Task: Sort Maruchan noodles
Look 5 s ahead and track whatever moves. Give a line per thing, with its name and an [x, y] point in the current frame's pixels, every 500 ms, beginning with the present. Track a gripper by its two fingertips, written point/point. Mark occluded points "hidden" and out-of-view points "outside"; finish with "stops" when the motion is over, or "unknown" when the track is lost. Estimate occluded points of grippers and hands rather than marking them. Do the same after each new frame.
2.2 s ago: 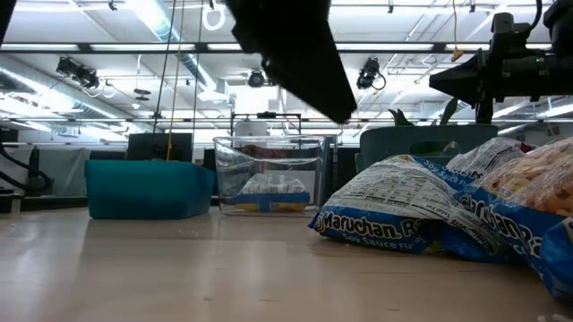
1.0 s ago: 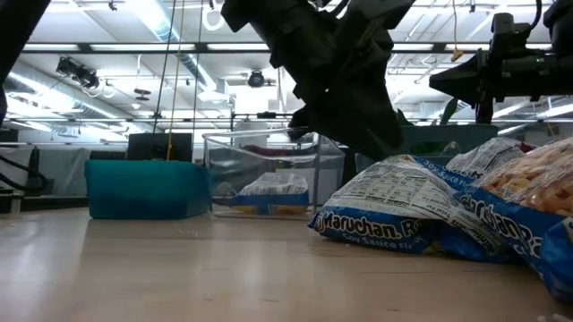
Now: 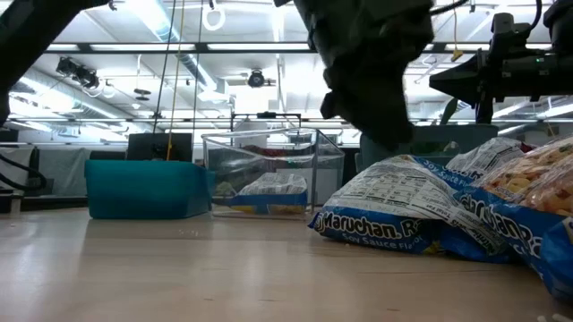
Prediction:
blue Maruchan ramen packet: [412, 207] [411, 208] [410, 209] [400, 173] [384, 113] [344, 88] [296, 129] [286, 154] [283, 162] stops
left gripper: [390, 150]/[408, 140] [388, 158]/[402, 152] [386, 167]/[396, 163] [375, 131]/[383, 128] [358, 66]/[364, 63] [327, 40]/[332, 37] [290, 90]/[294, 89] [288, 120]/[292, 119] [285, 126]/[291, 124] [312, 113]/[317, 110] [377, 111]/[387, 107]

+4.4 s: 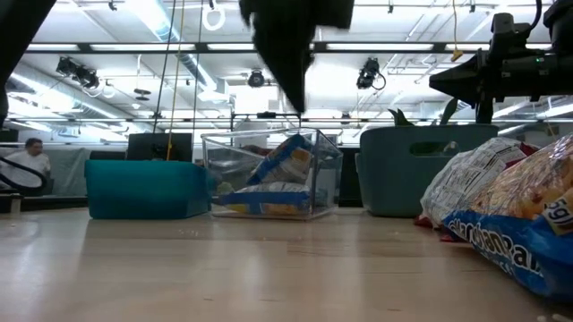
red Maruchan ramen packet: [483, 186] [483, 186] [483, 186] [483, 186] [483, 186] [476, 190] [465, 190] [465, 190] [457, 194] [451, 197] [450, 183]
left gripper: [299, 114]/[304, 110] [364, 112]/[373, 108] [428, 110]/[442, 106] [483, 110]/[530, 102] [475, 140]/[525, 140] [475, 168]/[497, 174] [467, 104]/[475, 101] [486, 123]/[524, 119] [476, 174]/[500, 182] [473, 190]/[482, 189] [466, 165]/[474, 163]

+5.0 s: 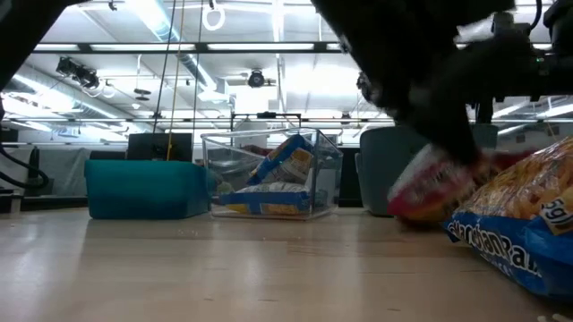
red Maruchan ramen packet: [450, 183] [440, 106] [428, 101] hidden hidden hidden hidden hidden hidden hidden hidden
red Maruchan ramen packet: hidden hidden [487, 199] [487, 199] [487, 199] [487, 199] [487, 199] [489, 199] [481, 155] [444, 73] [422, 122]
left gripper: [466, 165]/[474, 163] [436, 78]/[444, 76] [411, 60]/[420, 57] [403, 88]/[417, 82] [449, 114]/[475, 109] [421, 200]/[430, 206] [449, 206]/[458, 207] [450, 203]/[457, 203] [451, 120]/[457, 117] [425, 33]/[431, 29] [406, 91]/[412, 88]

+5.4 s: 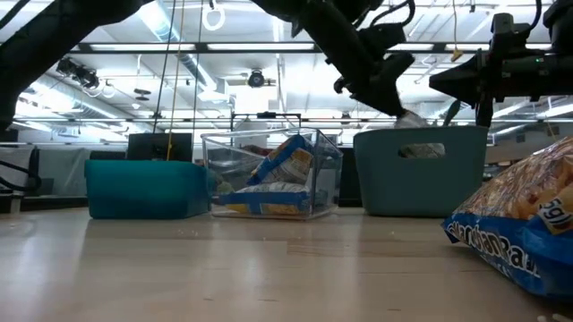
blue Maruchan ramen packet: [532, 215] [532, 215] [532, 215] [532, 215] [532, 215] [532, 218] [529, 218] [519, 211] [478, 170] [391, 96] [322, 85]
left gripper: [392, 115]/[404, 115] [378, 72]/[393, 70] [382, 49]/[398, 30] [399, 69]/[424, 42] [478, 112]/[520, 87] [523, 156]/[571, 134] [526, 181]/[568, 160] [525, 164]/[545, 146] [457, 103]/[467, 97] [364, 45]/[371, 42] [308, 58]/[315, 57]

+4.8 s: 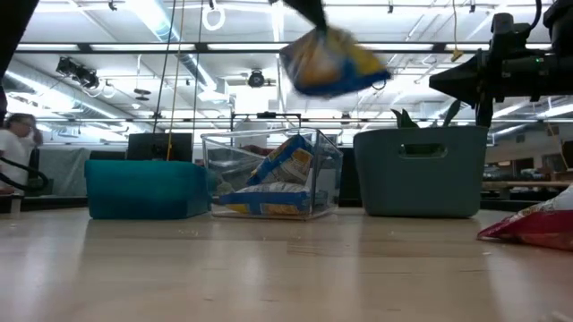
blue Maruchan ramen packet: [331, 63] [308, 117] [292, 153] [288, 157] stops
left gripper: [321, 31]/[326, 30] [289, 99]/[299, 97] [280, 122]/[289, 120] [335, 86]/[344, 78] [437, 59]/[455, 39] [551, 97]/[571, 80] [569, 150]/[571, 136] [571, 192]/[571, 179] [571, 224]/[571, 219] [571, 215]/[571, 213] [571, 197]/[571, 195]

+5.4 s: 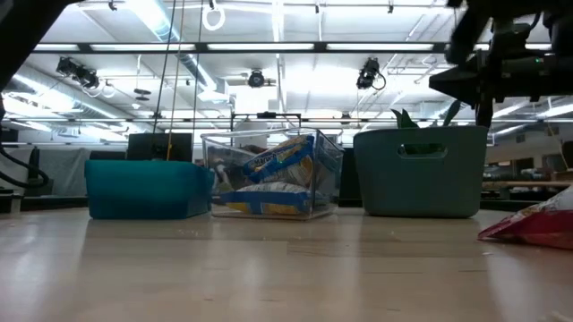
red Maruchan ramen packet: hidden hidden [415, 111] [415, 141] [412, 159] [412, 161] [412, 161] hidden hidden [412, 161] [412, 161]
red Maruchan ramen packet: [555, 222] [555, 222] [555, 222] [555, 222] [555, 222] [555, 222] [555, 222] [549, 211] [521, 157] [493, 102] [441, 93]
left gripper: outside outside [408, 80]/[415, 77] [404, 119]/[411, 116] [437, 75]/[453, 63] [523, 103]/[554, 91] [528, 196]/[540, 193] [509, 220]/[520, 225] [494, 133]/[504, 133] [479, 46]/[488, 42] [422, 49]/[429, 45]

